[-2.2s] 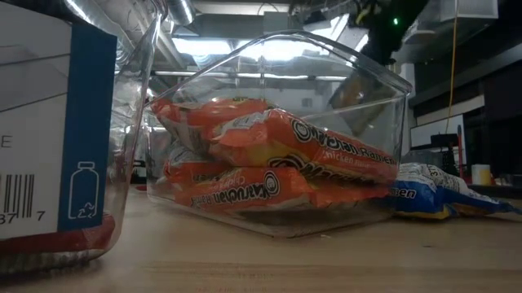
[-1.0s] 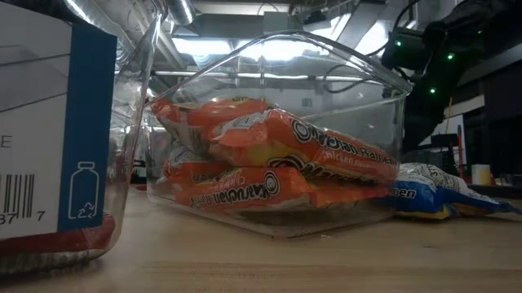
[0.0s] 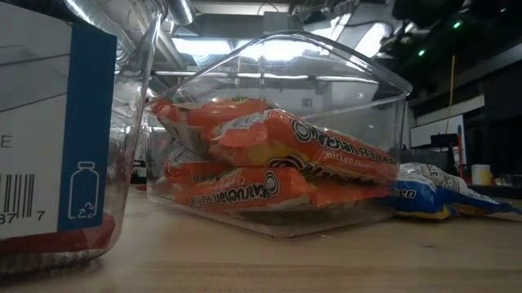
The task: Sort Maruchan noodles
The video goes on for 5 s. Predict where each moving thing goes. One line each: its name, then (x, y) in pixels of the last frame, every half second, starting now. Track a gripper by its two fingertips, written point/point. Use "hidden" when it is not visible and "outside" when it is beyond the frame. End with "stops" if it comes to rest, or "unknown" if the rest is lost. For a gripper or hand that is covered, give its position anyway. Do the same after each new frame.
blue ramen packet: hidden hidden hidden hidden hidden hidden (515, 179) (483, 152) (439, 137) (404, 129) (401, 145)
right gripper: (377, 106)/(396, 112) (398, 104)/(420, 114) (419, 103)/(445, 116) (436, 102)/(465, 118) outside outside outside (469, 129)/(494, 129) (425, 124)/(445, 123) (389, 125)/(405, 122) (382, 137)/(401, 137)

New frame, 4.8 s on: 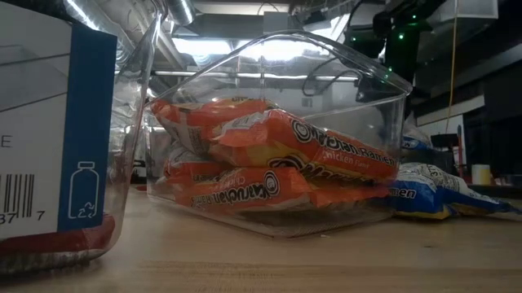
blue ramen packet: (401, 142) (400, 150) (400, 150) (399, 152) (397, 155) stops
right gripper: (387, 137)/(404, 134) (375, 138)/(396, 140) (378, 137)/(400, 138) (380, 139)/(400, 142) (382, 142)/(400, 145) (383, 145)/(400, 148) (373, 92)/(401, 96) (393, 128)/(417, 130) (410, 168)/(437, 168) (413, 178)/(453, 178) (416, 178)/(450, 178)

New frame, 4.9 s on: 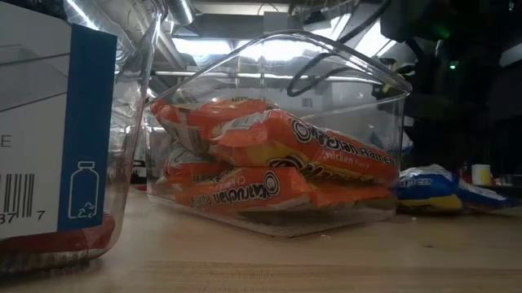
blue ramen packet: (445, 190) (431, 182) (404, 142) (376, 102) (364, 97) (371, 122) (373, 135) (371, 139) stops
right gripper: (416, 181)/(455, 181) (414, 169)/(429, 169) (393, 131)/(407, 133) (372, 93)/(386, 97) (360, 88)/(375, 93) (363, 113)/(381, 120) (361, 112)/(380, 119) (352, 106)/(373, 115) (347, 125)/(369, 136) (343, 96)/(370, 106) (324, 61)/(368, 83)

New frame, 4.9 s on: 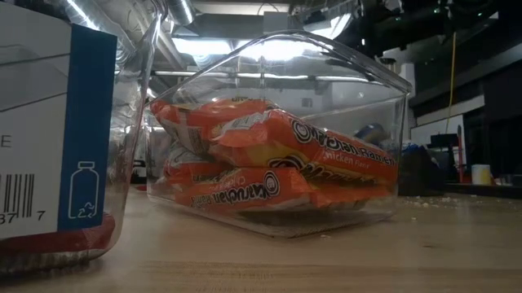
right gripper: (325, 62)/(367, 83) (324, 59)/(371, 85) (319, 71)/(369, 92) (309, 98)/(344, 115) (287, 93)/(331, 109) (271, 111)/(308, 120) (260, 134)/(288, 138) (259, 151)/(290, 154) (265, 148)/(288, 150) (266, 133)/(280, 133) (281, 121)/(294, 121)

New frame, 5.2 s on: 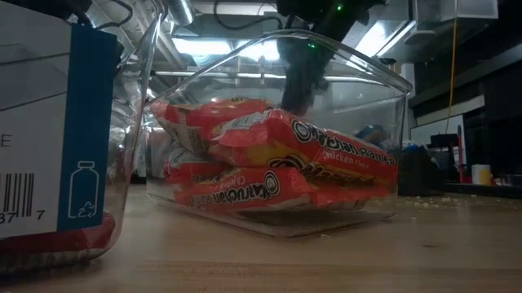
red ramen packet: (295, 122) (320, 132) (365, 146) (409, 175) (424, 191) (424, 191) (427, 190) (423, 188) (418, 188) (413, 187) (412, 187)
right gripper: (287, 116)/(300, 116) (302, 112)/(315, 112) (340, 119)/(353, 119) (374, 130)/(392, 130) (370, 146)/(398, 148) (347, 167)/(387, 171) (351, 181)/(385, 183) (341, 149)/(370, 151) (325, 97)/(348, 97) (309, 45)/(327, 43) (298, 110)/(317, 111)

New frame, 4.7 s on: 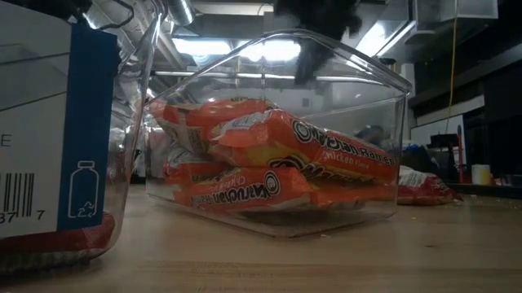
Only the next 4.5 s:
right gripper: (297, 83)/(310, 83) (300, 127)/(321, 130) (303, 163)/(329, 166) (308, 163)/(325, 164) outside outside outside outside outside outside

